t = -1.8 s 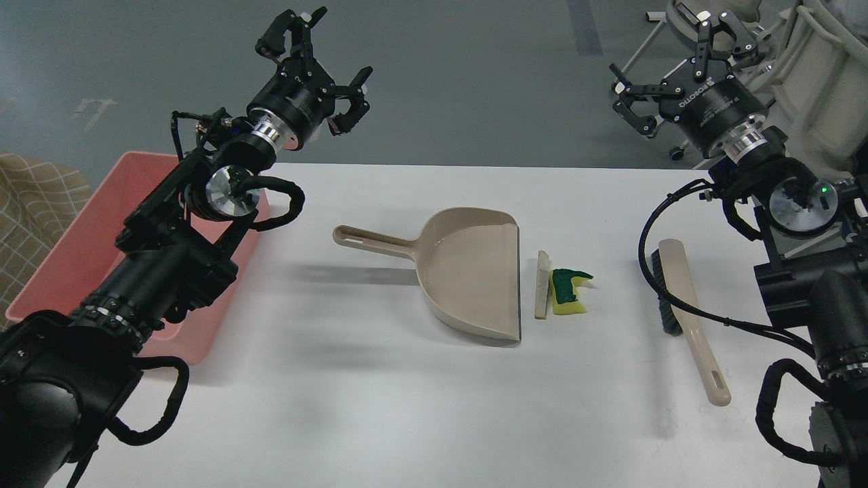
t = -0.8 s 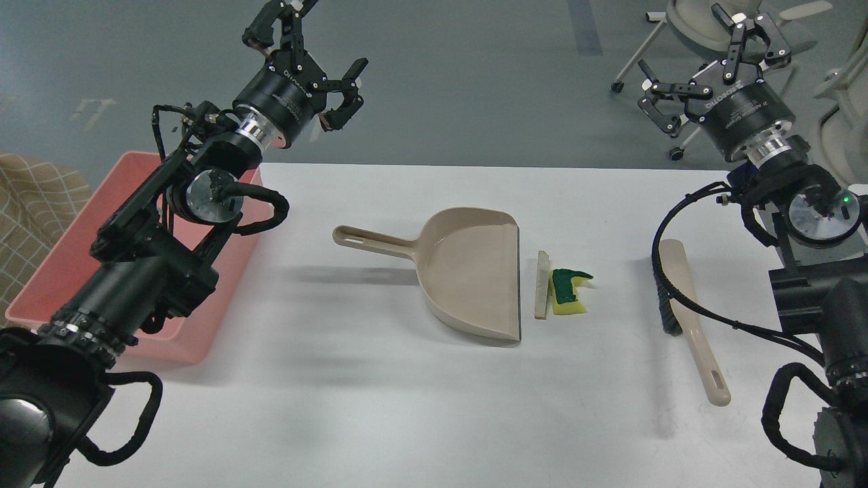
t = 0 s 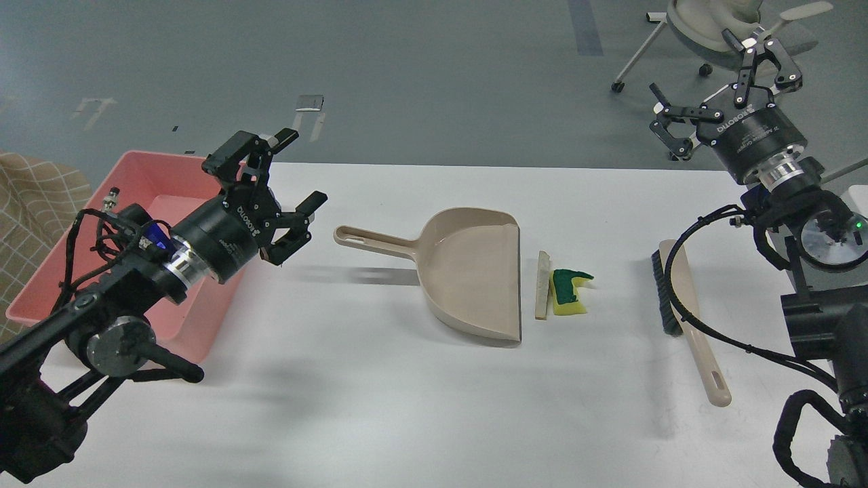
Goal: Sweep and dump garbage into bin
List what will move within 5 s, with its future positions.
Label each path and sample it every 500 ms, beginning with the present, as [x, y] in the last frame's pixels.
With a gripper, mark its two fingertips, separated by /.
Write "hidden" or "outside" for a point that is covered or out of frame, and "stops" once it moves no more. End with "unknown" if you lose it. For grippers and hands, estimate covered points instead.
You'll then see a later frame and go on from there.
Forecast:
beige dustpan: [458, 268] [458, 268] [458, 268] [458, 268] [458, 268] [458, 268] [467, 257] [457, 248] [452, 249] [455, 258] [459, 269]
robot's left gripper: [293, 136]/[321, 192] [350, 230]/[352, 269] [367, 243]/[365, 280] [362, 222]/[360, 259] [374, 218]/[372, 249] [380, 223]/[378, 241] [389, 232]/[388, 239] [385, 217]/[385, 218] [378, 219]/[377, 220] [382, 227]/[382, 228] [388, 237]/[388, 238]
robot's right gripper: [729, 30]/[659, 81] [740, 24]/[669, 75] [748, 22]/[676, 74] [752, 26]/[680, 78] [751, 19]/[678, 72] [754, 14]/[681, 68] [754, 13]/[681, 67] outside/[717, 63] [819, 52]/[831, 111] [801, 149]/[835, 195] [740, 287]/[790, 320]

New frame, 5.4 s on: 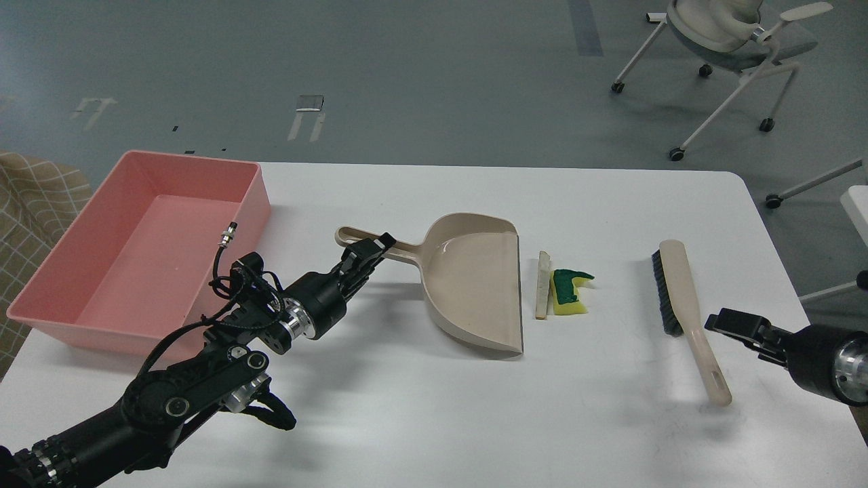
beige hand brush: [685, 312] [685, 312] [685, 312] [685, 312] [684, 312] [682, 311] [670, 302] [637, 296] [556, 294] [550, 275] [631, 256]
yellow and green sponge: [570, 291] [570, 291] [570, 291] [570, 291] [570, 291] [570, 291] [570, 291] [566, 291] [517, 280] [482, 272] [488, 269]
triangular bread slice: [542, 285] [542, 285] [542, 285] [542, 285] [542, 285] [542, 285] [542, 285] [540, 284] [493, 278] [454, 270] [454, 262]
robot's right gripper: [710, 323]/[755, 350] [682, 327]/[720, 350] [678, 319]/[708, 335] [675, 325]/[706, 341] [668, 336]/[692, 348] [671, 331]/[687, 339] [677, 336]/[678, 337] [636, 316]/[639, 318] [553, 330]/[555, 331] [537, 292]/[539, 294] [622, 277]/[626, 280]

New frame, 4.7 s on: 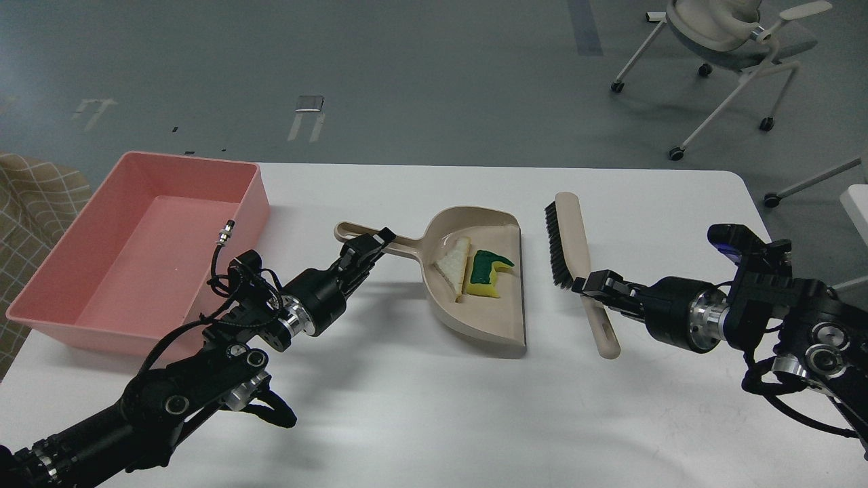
beige dustpan: [461, 271] [461, 263] [460, 264] [461, 264] [467, 266] [464, 266] [462, 263] [453, 255] [438, 211] [339, 186] [216, 169]
beige hand brush: [578, 264] [683, 248] [732, 299] [720, 306] [733, 309] [716, 309] [705, 308] stops
yellow and green sponge: [487, 272] [488, 266] [487, 267] [488, 267] [494, 268] [491, 268] [489, 266] [480, 258] [470, 216] [372, 195] [249, 182]
triangular bread slice: [454, 266] [454, 259] [453, 260] [454, 260] [459, 261] [457, 262] [455, 259] [446, 251] [431, 211] [333, 190] [212, 176]
robot's left gripper: [389, 238]/[388, 240] [388, 232]/[388, 234] [386, 233]/[386, 235] [387, 233]/[387, 235] [392, 234]/[391, 236] [390, 234]/[390, 236] [388, 232]/[387, 234] [381, 229]/[380, 231] [356, 187]/[356, 190] [259, 139]/[260, 143] [130, 162]/[133, 167]
robot's right gripper: [577, 289]/[581, 291] [690, 274]/[695, 277] [731, 322]/[736, 325] [720, 329]/[725, 332] [731, 328]/[746, 338] [722, 323]/[742, 337] [749, 249]/[783, 280] [781, 138]/[787, 192] [764, 104]/[725, 165] [781, 110]/[713, 164] [779, 134]/[715, 186]

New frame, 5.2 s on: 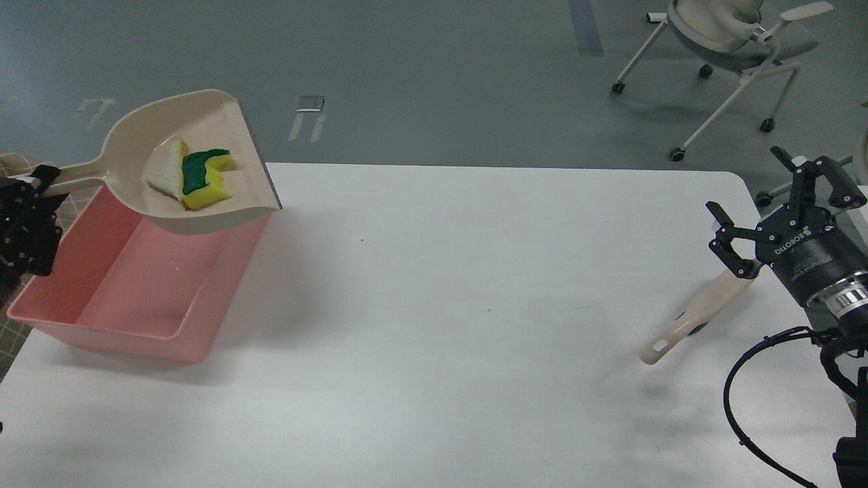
beige dustpan: [172, 163] [108, 200] [96, 217] [97, 190] [103, 140] [120, 99] [229, 110] [343, 122] [433, 178] [452, 229] [452, 257]
yellow and green sponge: [205, 178] [140, 214] [136, 233] [152, 237] [176, 241] [193, 254] [185, 273] [176, 288] [172, 294] stops
triangular bread slice: [168, 171] [102, 207] [93, 219] [117, 220] [160, 232] [189, 240] stops
robot's left gripper: [60, 173]/[63, 178] outside outside outside outside outside outside [221, 48]/[222, 54] [367, 142]/[366, 147] [404, 223]/[402, 226] [389, 237]/[387, 241]
robot's right gripper: [779, 148]/[716, 198] [789, 142]/[721, 192] [795, 142]/[726, 192] [800, 141]/[731, 191] [808, 124]/[735, 176] [833, 100]/[754, 154] [849, 70]/[765, 128] [847, 71]/[763, 129] [844, 81]/[762, 138] [839, 90]/[759, 146] [838, 96]/[758, 151]

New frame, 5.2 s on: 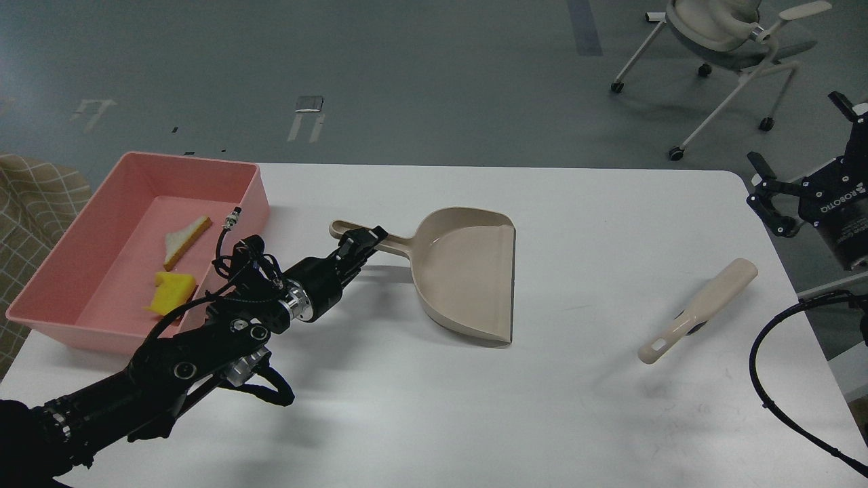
robot's left gripper: [381, 238]/[379, 242] [371, 235]/[367, 242] [382, 238]/[375, 251] [390, 229]/[375, 260] [377, 233]/[360, 266] [361, 244]/[343, 276] [300, 166]/[292, 208] outside/[237, 65] outside/[191, 12] outside/[220, 22] outside/[244, 38]
robot's right gripper: [840, 94]/[760, 149] [839, 80]/[759, 137] [838, 85]/[758, 141] [839, 85]/[759, 142] [839, 89]/[759, 145] [840, 92]/[760, 147] [851, 88]/[770, 143] outside/[802, 79] outside/[781, 30] outside/[687, 53] outside/[692, 52]

